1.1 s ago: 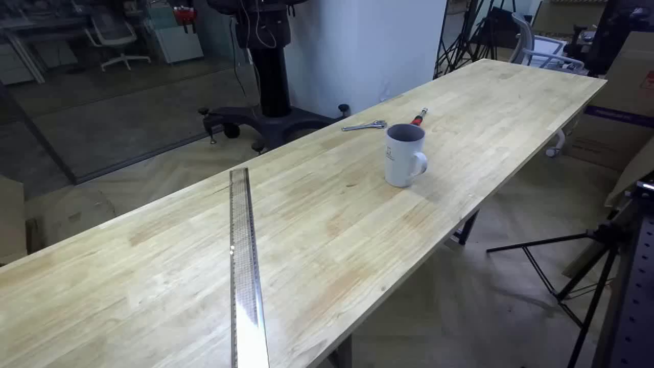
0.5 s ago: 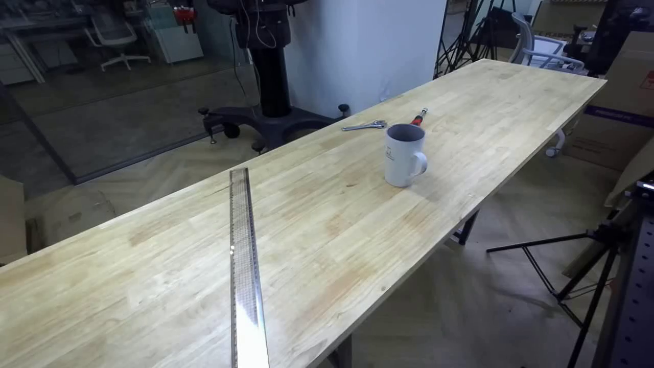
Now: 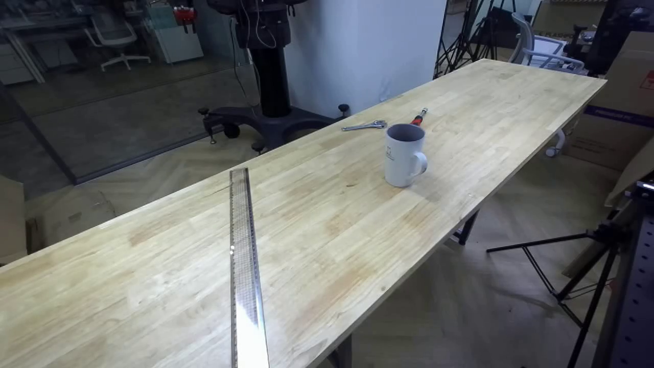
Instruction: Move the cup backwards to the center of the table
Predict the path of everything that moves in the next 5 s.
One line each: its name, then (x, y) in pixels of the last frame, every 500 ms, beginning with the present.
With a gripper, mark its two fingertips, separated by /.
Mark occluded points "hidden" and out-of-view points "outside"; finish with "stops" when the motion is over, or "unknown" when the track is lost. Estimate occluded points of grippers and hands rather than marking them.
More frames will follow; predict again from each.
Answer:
gripper: outside outside outside/(430, 7) (477, 2)/(435, 14) (472, 28)/(452, 43) (462, 37)/(442, 52) (438, 76)/(417, 90) (422, 100)/(404, 117) (417, 105)/(399, 123) (402, 115)/(377, 133) (405, 133)/(376, 150)

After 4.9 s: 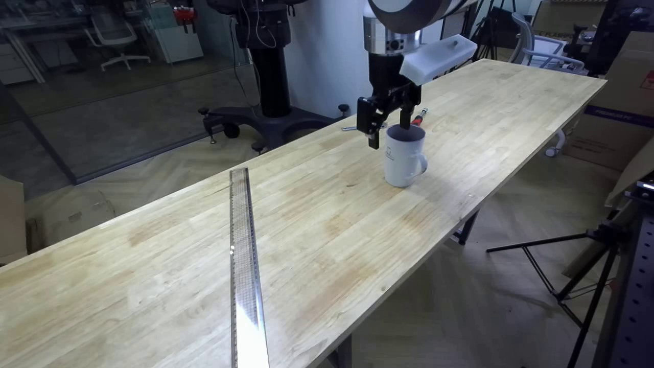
white mug: (406, 155) (406, 155) (406, 155) (406, 155) (411, 155) (410, 152) (402, 148) (394, 143) (376, 140) (371, 140) (369, 143)
gripper: (403, 128)/(375, 146) (409, 135)/(380, 152) (410, 135)/(385, 151) (410, 144)/(399, 152) (412, 144)/(410, 146) (413, 144)/(412, 145) (408, 132)/(407, 133) (391, 125)/(390, 127) (370, 126)/(369, 128) (364, 127)/(363, 129) (364, 122)/(359, 128)

